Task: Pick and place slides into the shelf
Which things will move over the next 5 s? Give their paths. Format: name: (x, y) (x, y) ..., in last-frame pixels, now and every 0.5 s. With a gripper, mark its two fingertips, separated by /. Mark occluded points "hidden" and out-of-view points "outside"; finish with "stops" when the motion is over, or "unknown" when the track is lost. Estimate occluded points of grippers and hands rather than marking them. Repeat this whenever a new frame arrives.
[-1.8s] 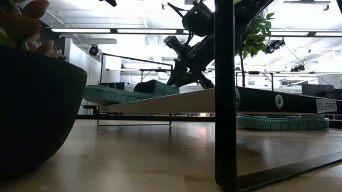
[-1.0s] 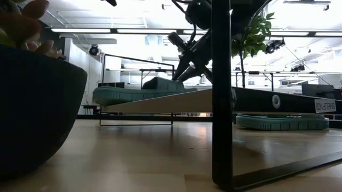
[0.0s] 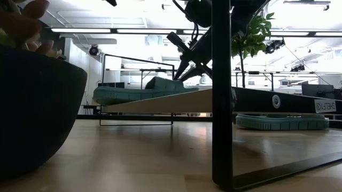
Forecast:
robot's right gripper: (174, 84)/(174, 84) (175, 84)/(176, 84) (177, 86)/(182, 89) (178, 85)/(187, 92) (205, 71)/(215, 76) (249, 62)/(260, 69) (268, 57)/(278, 64) (275, 64)/(285, 71) (275, 66)/(285, 73) (292, 75)/(302, 81) (287, 75)/(295, 81)

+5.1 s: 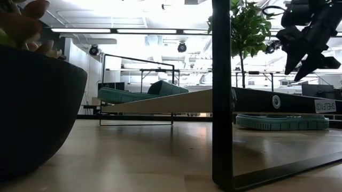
green slide sandal: (283, 118) (283, 118) (283, 118) (283, 118) (283, 118) (282, 118) (280, 118) (278, 117) (277, 117) (277, 115) (276, 110)
robot's right gripper: (286, 75)/(295, 81) (287, 86)/(296, 93) (290, 92)/(299, 98) (290, 99)/(299, 104) (292, 104)/(302, 109) (293, 108)/(303, 113) (289, 105)/(298, 111) (293, 107)/(294, 108) (294, 107)/(294, 107) (293, 101)/(293, 101) (288, 86)/(288, 86)

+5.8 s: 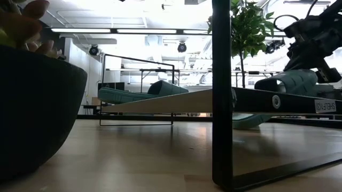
green slide sandal: (274, 101) (270, 97) (279, 109) (286, 117) (287, 117) (287, 117) (287, 117) (287, 117) (284, 117) (280, 118) (276, 118)
robot's right gripper: (284, 71)/(284, 71) (278, 65)/(278, 66) (275, 52)/(275, 53) (282, 52)/(282, 52) (286, 73)/(293, 77) (291, 88)/(301, 93) (297, 101)/(307, 105) (295, 107)/(306, 110) (288, 107)/(298, 112) (282, 100)/(291, 106) (279, 101)/(287, 108)

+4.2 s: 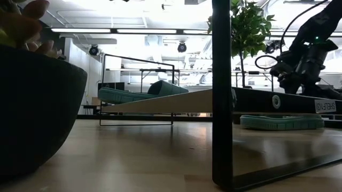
green slide sandal: (282, 117) (278, 118) (275, 118) (273, 118) (273, 118) (273, 118) (273, 118) (272, 118) (270, 118) stops
robot's right gripper: (286, 105)/(296, 110) (282, 101)/(291, 107) (278, 100)/(286, 107) (278, 103)/(286, 110) (278, 104)/(287, 110) (279, 105)/(287, 112) (280, 109)/(289, 115) (277, 108)/(286, 115) (272, 102)/(280, 110) (274, 106)/(283, 114) (278, 109)/(281, 112)

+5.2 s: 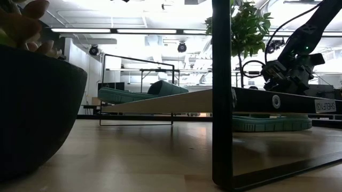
green slide sandal: (268, 118) (268, 118) (270, 115) (273, 108) (273, 96) (271, 78) (265, 57) (259, 48) (251, 47) (241, 55) (231, 65)
robot's right gripper: (280, 111)/(281, 111) (280, 111)/(280, 111) (283, 100)/(283, 100) (284, 86)/(284, 86) (283, 71)/(283, 71) (283, 54)/(283, 54) (279, 37)/(279, 37) (275, 30)/(275, 30) (266, 29)/(266, 29) (255, 34)/(255, 34) (247, 40)/(247, 40)

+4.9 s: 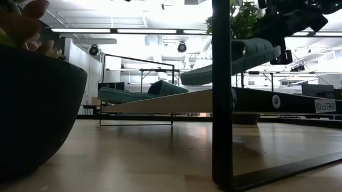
green slide sandal: (234, 63) (219, 70) (203, 76) (188, 80) (177, 84) (169, 86) (165, 88) (160, 90) (156, 90) stops
robot's right gripper: (248, 40)/(248, 40) (236, 47)/(236, 47) (221, 49)/(221, 49) (208, 54)/(208, 54) (203, 62)/(203, 62) (198, 70)/(198, 70) (198, 71)/(198, 71) (196, 75)/(196, 75) (191, 78)/(191, 78) (192, 81)/(192, 81) (191, 79)/(193, 83)

